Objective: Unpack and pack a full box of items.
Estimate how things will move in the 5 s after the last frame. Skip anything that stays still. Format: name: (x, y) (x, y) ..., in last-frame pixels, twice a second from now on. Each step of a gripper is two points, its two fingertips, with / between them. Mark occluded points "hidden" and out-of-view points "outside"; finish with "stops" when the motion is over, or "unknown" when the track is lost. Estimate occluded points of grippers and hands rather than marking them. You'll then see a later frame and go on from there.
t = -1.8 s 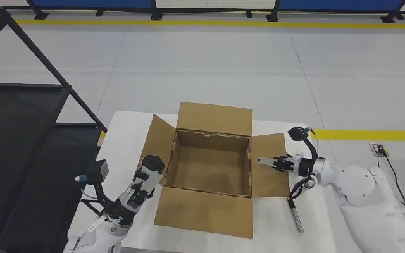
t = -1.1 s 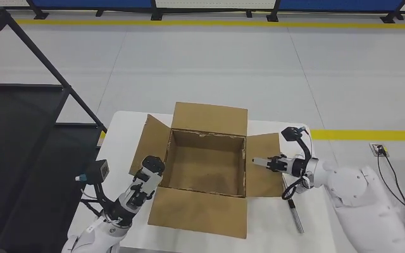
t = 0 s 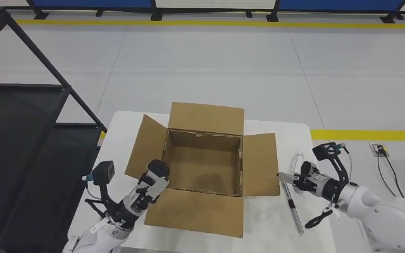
robot's left gripper: (162, 162)/(165, 182) (163, 162)/(166, 182) (153, 159)/(154, 178) (151, 157)/(151, 175) (148, 154)/(149, 168) stops
robot's right gripper: (276, 175)/(304, 167) (278, 178)/(306, 170) (282, 200)/(315, 181) (286, 209)/(320, 191) (276, 217)/(306, 195) (276, 216)/(305, 199) (282, 209)/(298, 202) (284, 206)/(296, 201) (286, 205)/(294, 202) (290, 204)/(291, 204) (293, 204)/(293, 203)

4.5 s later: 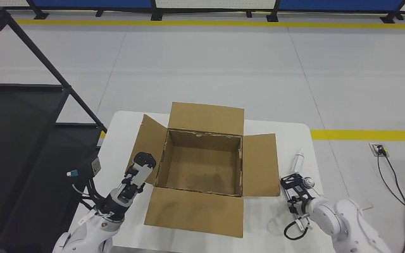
metal rod with black band: (292, 204) (293, 206) (294, 207) (292, 207) (293, 206) (297, 202) (307, 191) (292, 171) (234, 154) (216, 150) (202, 151)
robot's left gripper: (148, 154)/(148, 169) (148, 154)/(148, 169) (148, 154)/(148, 169) (148, 154)/(148, 169) (148, 154)/(148, 169) (148, 154)/(148, 169) (148, 154)/(148, 169) (131, 154)/(129, 169) (122, 156)/(118, 171) stops
robot's right gripper: (290, 204)/(291, 204) (293, 204)/(293, 203) (293, 207)/(294, 207) (289, 209)/(297, 205) (288, 210)/(296, 206) (292, 205)/(293, 205) (304, 194)/(305, 194) (290, 173)/(291, 173) (233, 157)/(234, 156) (204, 149)/(205, 148) (204, 150)/(204, 150)

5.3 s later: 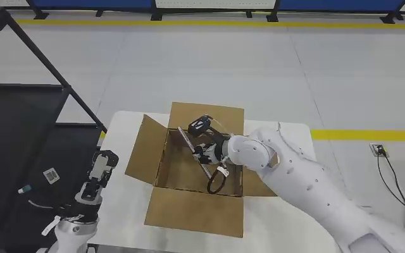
metal rod with black band: (196, 154) (198, 161) (201, 168) (203, 175) stops
robot's left gripper: (108, 152)/(103, 158) (95, 152)/(85, 155) stops
robot's right gripper: (195, 155)/(195, 155) (197, 167)/(198, 166) (202, 174)/(203, 173) (200, 179)/(208, 174) (194, 172)/(205, 166) (188, 157)/(202, 147) (183, 152)/(204, 133) (191, 155)/(218, 136) (253, 159)/(293, 161) (288, 152)/(327, 168) (285, 152)/(324, 167)

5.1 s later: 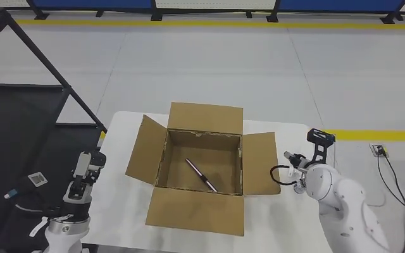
small white bottle: (297, 163) (297, 163) (297, 163) (298, 163) (299, 157) (299, 132) (280, 125) (240, 143) (214, 158) (212, 163) (211, 166)
robot's right gripper: (283, 152)/(321, 166) (282, 143)/(316, 157) (287, 153)/(313, 163) (292, 159)/(306, 164) (294, 159)/(302, 163) (299, 124)/(305, 129) (278, 122)/(284, 125) (236, 142)/(243, 142) (210, 160)/(217, 157) (206, 165)/(213, 162) (207, 167)/(215, 164)

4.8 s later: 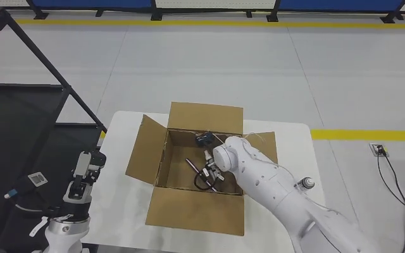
blue spray can: (304, 185) (304, 185) (304, 185) (304, 185) (304, 185) (304, 185) (304, 185) (304, 185) (304, 185) (304, 185) (300, 171)
robot's right gripper: (208, 167)/(215, 164) (205, 167)/(215, 163) (200, 169)/(213, 161) (194, 165)/(208, 157) (198, 155)/(222, 144) (241, 144)/(280, 142) (293, 146)/(332, 161) (298, 170)/(338, 186) (295, 176)/(330, 190) (297, 179)/(317, 186) (300, 167)/(311, 171)

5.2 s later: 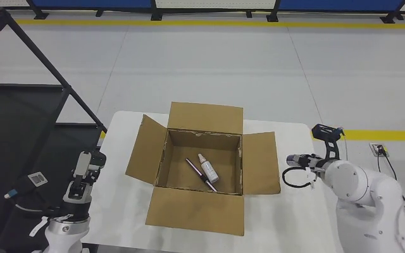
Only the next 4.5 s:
blue spray can: (298, 161) (262, 145) (230, 153) hidden hidden hidden (217, 163) stops
robot's left gripper: (95, 152)/(85, 155) (91, 155)/(79, 158) (90, 155)/(77, 158) (90, 156)/(77, 158) (90, 156)/(77, 158) (90, 156)/(77, 158) (90, 156)/(80, 158) (109, 158)/(118, 157) (124, 159)/(139, 157) (142, 157)/(161, 160)
robot's right gripper: (295, 157)/(307, 160) (264, 136)/(275, 137) (217, 153)/(228, 149) (212, 155)/(222, 151) (213, 159)/(223, 155) (209, 161)/(226, 153) (200, 157)/(229, 146) (203, 151)/(239, 146) (203, 145)/(238, 145) (249, 130)/(273, 141)

